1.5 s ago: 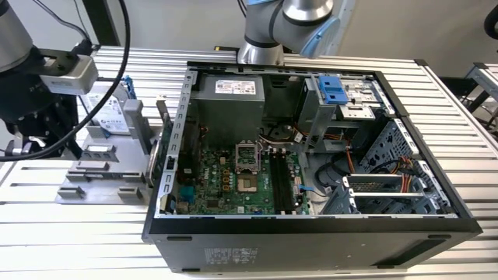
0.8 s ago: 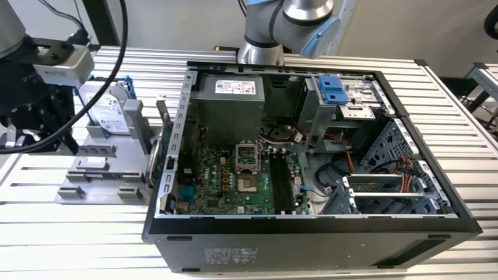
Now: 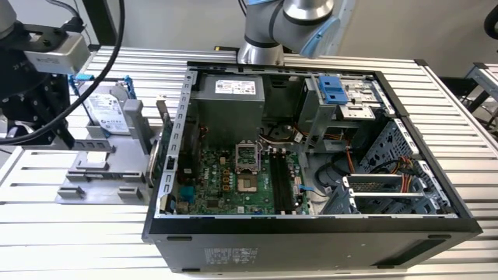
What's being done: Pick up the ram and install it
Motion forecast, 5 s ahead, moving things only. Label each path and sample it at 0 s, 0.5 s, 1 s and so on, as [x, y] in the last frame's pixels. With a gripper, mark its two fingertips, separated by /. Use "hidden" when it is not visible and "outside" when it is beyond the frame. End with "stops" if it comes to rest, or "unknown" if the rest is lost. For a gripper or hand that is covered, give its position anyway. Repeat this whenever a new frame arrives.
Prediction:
RAM stick: [65, 145] [62, 140] [60, 136] [57, 132] [55, 128] [55, 127] [55, 125] [55, 123] [61, 123] [69, 123] [78, 123]
gripper: [65, 145]/[65, 145] [63, 141]/[63, 141] [60, 138]/[60, 138] [57, 133]/[57, 133] [53, 128]/[53, 128] [50, 123]/[50, 123] [49, 123]/[49, 123] [54, 123]/[54, 123] [61, 123]/[61, 123] [71, 123]/[71, 123] [80, 123]/[80, 123]

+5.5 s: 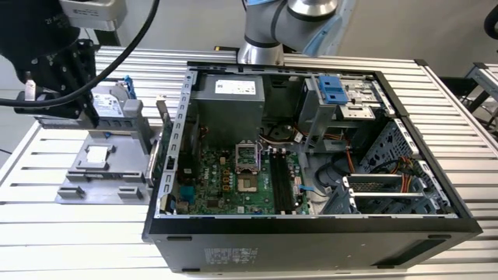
RAM stick: [87, 123] [98, 123] [108, 124] [121, 124] [131, 124] [141, 124] [153, 124] [164, 124] [175, 124] [187, 124] [198, 124]
gripper: [91, 123]/[91, 123] [101, 124]/[101, 124] [112, 124]/[112, 124] [124, 124]/[124, 124] [135, 124]/[135, 124] [146, 124]/[146, 124] [157, 124]/[157, 124] [168, 124]/[168, 124] [179, 125]/[179, 125] [190, 125]/[190, 125] [201, 125]/[201, 125]

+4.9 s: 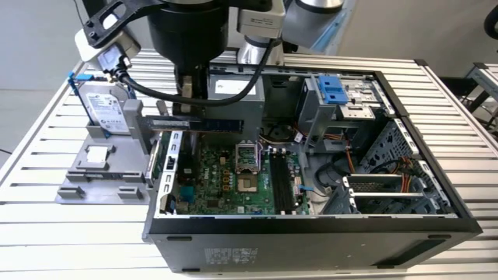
RAM stick: [195, 124] [208, 124] [220, 124] [232, 124] [243, 124] [253, 124] [263, 124] [273, 123] [282, 123] [292, 122] [301, 120]
gripper: [199, 125]/[199, 125] [211, 125]/[211, 125] [225, 125]/[225, 125] [237, 125]/[237, 125] [247, 125]/[247, 125] [257, 125]/[257, 125] [266, 125]/[266, 125] [276, 124]/[276, 124] [286, 123]/[286, 123] [295, 122]/[295, 122] [304, 121]/[304, 121]

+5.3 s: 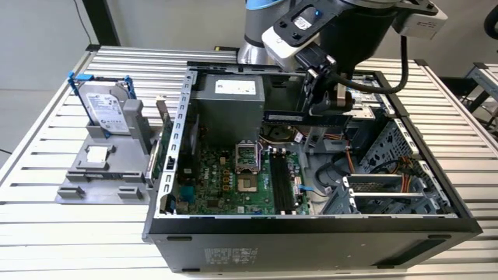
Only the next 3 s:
RAM stick: [307, 119] [313, 118] [317, 117] stops
gripper: [309, 120]/[309, 120] [315, 118]/[315, 118] [319, 118]/[319, 118] stops

